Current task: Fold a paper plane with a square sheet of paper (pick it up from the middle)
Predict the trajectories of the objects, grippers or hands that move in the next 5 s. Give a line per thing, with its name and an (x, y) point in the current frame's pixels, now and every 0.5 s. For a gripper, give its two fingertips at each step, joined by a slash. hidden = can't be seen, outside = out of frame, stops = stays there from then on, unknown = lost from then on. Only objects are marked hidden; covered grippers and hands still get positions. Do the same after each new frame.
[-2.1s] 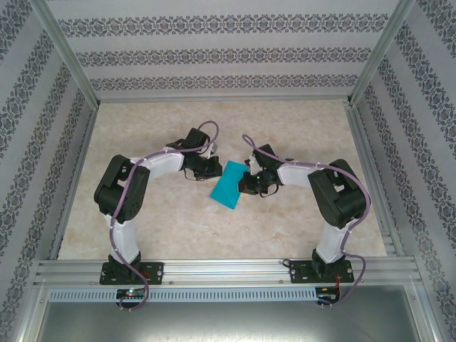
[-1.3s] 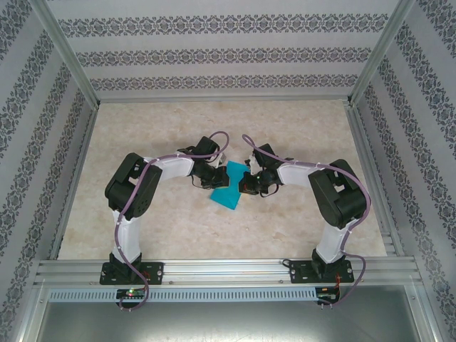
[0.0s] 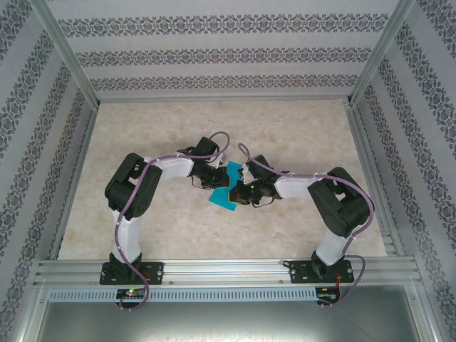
robot's right gripper: (229, 200)/(229, 200) (229, 204)/(229, 204) (228, 207)/(228, 207) (228, 209)/(228, 209) (227, 205)/(227, 205) (225, 196)/(225, 196) (228, 203)/(228, 203) (231, 213)/(231, 213) (223, 195)/(223, 195) (231, 204)/(231, 204) (239, 213)/(239, 213)

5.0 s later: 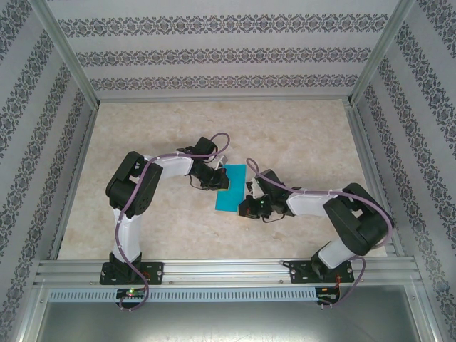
teal folded paper: (231, 188) (231, 188) (231, 188) (230, 187) (229, 187) (229, 187) (229, 187) (229, 187) (227, 179) (224, 171) (224, 166)
robot's left gripper: (227, 189)/(228, 189) (227, 189)/(228, 189) (227, 189)/(228, 189) (226, 188)/(227, 188) (225, 184)/(229, 184) (219, 175)/(227, 175) (207, 181)/(218, 182) (203, 183)/(215, 182) (202, 175)/(214, 169) (215, 162)/(221, 153) (226, 162)/(231, 153)
robot's right gripper: (239, 213)/(239, 213) (230, 202)/(230, 202) (238, 207)/(238, 207) (246, 198)/(247, 199) (244, 188)/(248, 189) (237, 186)/(242, 188) (232, 191)/(237, 192) (233, 189)/(234, 190) (231, 170)/(232, 170) (231, 160)/(231, 160) (232, 155)/(232, 155)

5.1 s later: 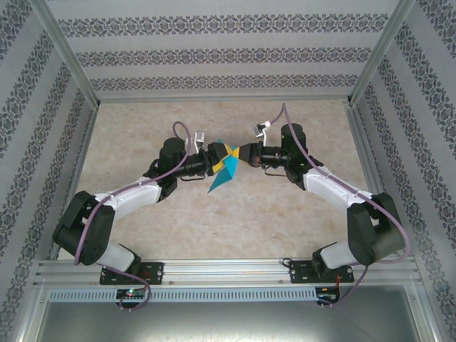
teal folded paper: (224, 165) (230, 152) (229, 152) (229, 153) (230, 153) (230, 151) (231, 148) (243, 152) (262, 159) (270, 166) (248, 180)
robot's left gripper: (227, 161)/(232, 152) (230, 156)/(234, 148) (230, 158)/(233, 155) (231, 158)/(232, 157) (232, 159)/(232, 158) (233, 157)/(233, 156) (233, 158)/(234, 156) (232, 158)/(235, 154) (222, 158)/(230, 151) (209, 161)/(217, 153) (197, 182)/(207, 176)
robot's right gripper: (233, 154)/(233, 154) (234, 155)/(234, 155) (234, 154)/(234, 154) (236, 153)/(237, 154) (242, 159)/(246, 164) (233, 164)/(237, 169) (234, 163)/(235, 165) (236, 165)/(237, 166) (256, 175)/(256, 175) (275, 183)/(275, 183) (243, 196)/(249, 193)

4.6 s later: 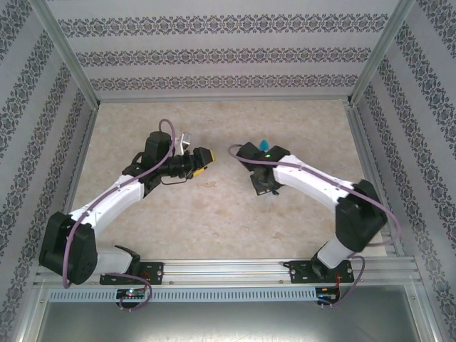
teal folded paper: (268, 167) (243, 184) (237, 186) stops
robot's left gripper: (207, 166)/(216, 159) (195, 184)/(205, 178) (193, 189)/(203, 183) (212, 184)/(221, 181) (227, 189)/(232, 189) (226, 192)/(230, 192) stops
robot's right gripper: (271, 184)/(271, 184) (238, 198)/(244, 195) (225, 194)/(235, 193) (250, 188)/(261, 190) (255, 195)/(265, 196) (253, 196)/(263, 199) (248, 198)/(258, 201) (245, 196)/(252, 199) (244, 190)/(250, 193) (244, 193)/(245, 193) (241, 190)/(241, 190)

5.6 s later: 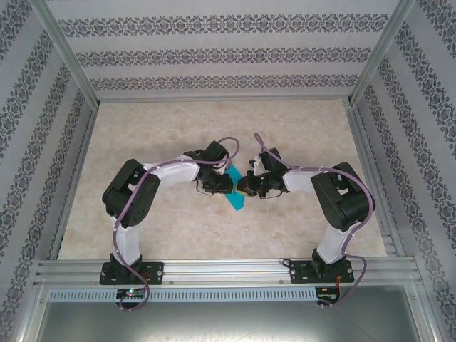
robot's left gripper: (225, 191)/(230, 192) (221, 179)/(226, 179) (220, 183)/(224, 183) stops
robot's right gripper: (236, 190)/(236, 190) (237, 191)/(237, 191) (235, 192)/(235, 192) (230, 188)/(230, 188) (227, 190)/(227, 190) stops

